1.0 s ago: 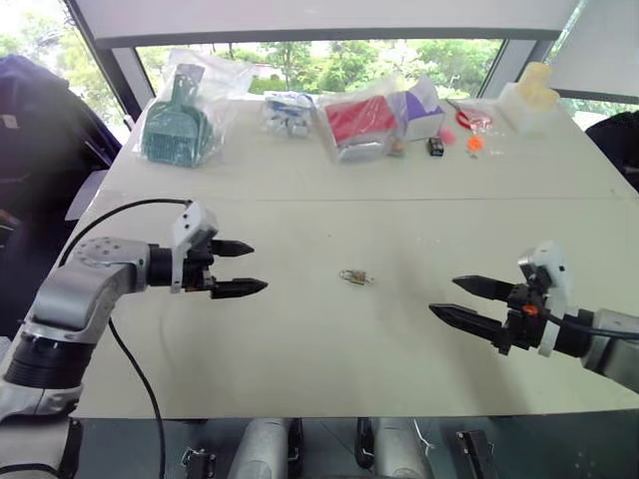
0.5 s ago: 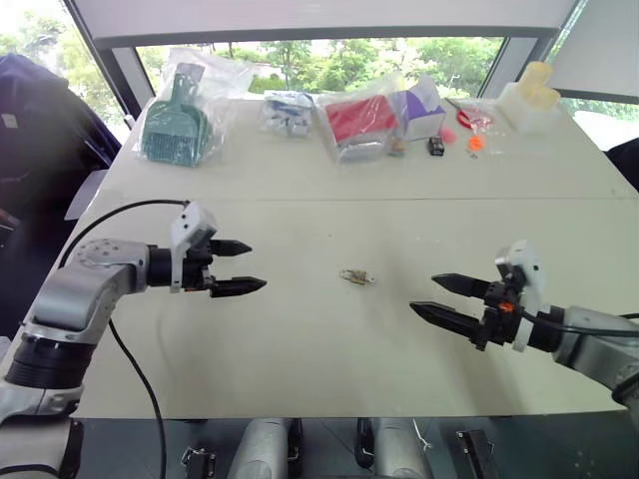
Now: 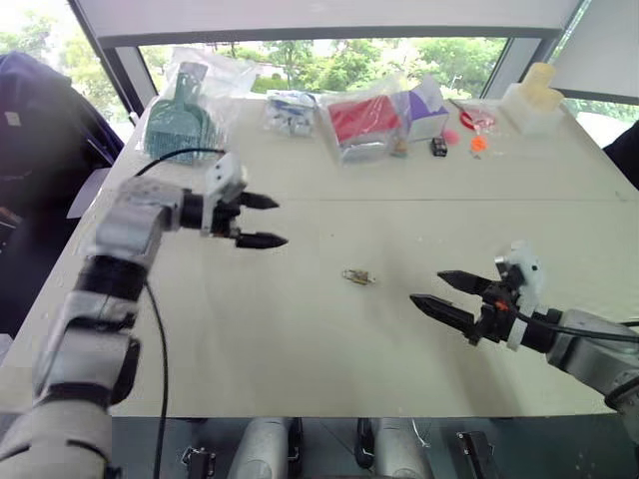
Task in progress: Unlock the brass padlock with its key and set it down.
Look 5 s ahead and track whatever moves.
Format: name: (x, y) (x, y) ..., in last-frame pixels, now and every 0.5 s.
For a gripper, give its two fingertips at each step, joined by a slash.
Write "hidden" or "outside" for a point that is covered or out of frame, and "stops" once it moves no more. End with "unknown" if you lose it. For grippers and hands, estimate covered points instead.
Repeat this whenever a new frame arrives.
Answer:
brass padlock: (354, 276) (354, 276) (354, 276) (355, 257) (374, 208) (380, 206) (378, 207) (376, 197) (378, 199) (387, 200) (398, 198)
silver key with ring: (369, 279) (369, 279) (369, 279) (366, 260) (392, 205) (396, 204) (395, 204) (394, 194) (397, 196) (407, 198) (421, 198)
left gripper: (280, 206)/(289, 242) (358, 246)/(362, 281) (361, 265)/(363, 282) (360, 251)/(361, 264) (381, 200)/(382, 217) (390, 196)/(390, 215) (386, 197)/(386, 217) (385, 187)/(383, 207) (387, 188)/(385, 209) (397, 189)/(395, 211) (410, 185)/(405, 214)
right gripper: (436, 273)/(409, 296) (445, 293)/(409, 311) (456, 294)/(415, 307) (445, 264)/(414, 259) (398, 210)/(395, 204) (395, 204)/(392, 192) (395, 204)/(394, 197) (393, 196)/(391, 188) (394, 202)/(391, 195) (401, 210)/(398, 203) (402, 210)/(398, 204)

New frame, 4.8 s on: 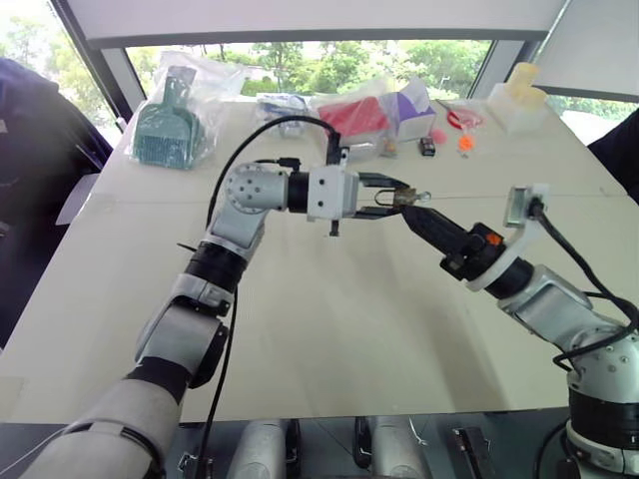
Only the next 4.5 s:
brass padlock: (398, 198) (397, 200) (395, 202) (395, 202) (393, 203) (392, 204) (390, 206) (385, 211) (375, 232) (363, 263)
silver key with ring: (421, 197) (420, 199) (418, 202) (417, 203) (415, 204) (414, 205) (411, 207) (405, 212) (392, 235) (378, 269)
left gripper: (410, 187)/(406, 210) (409, 184)/(403, 221) (407, 181)/(400, 233) (392, 163)/(390, 222) (386, 145)/(389, 204) (383, 148)/(387, 205) (378, 159)/(382, 213) (381, 146)/(387, 201) (339, 180)/(350, 225) (308, 224)/(321, 264)
right gripper: (403, 211)/(399, 205) (399, 208)/(395, 202) (394, 206)/(391, 200) (394, 208)/(391, 202) (393, 209)/(389, 204) (391, 210)/(388, 205) (388, 212)/(385, 207) (383, 217)/(380, 211) (373, 237)/(370, 232) (367, 265)/(362, 258)

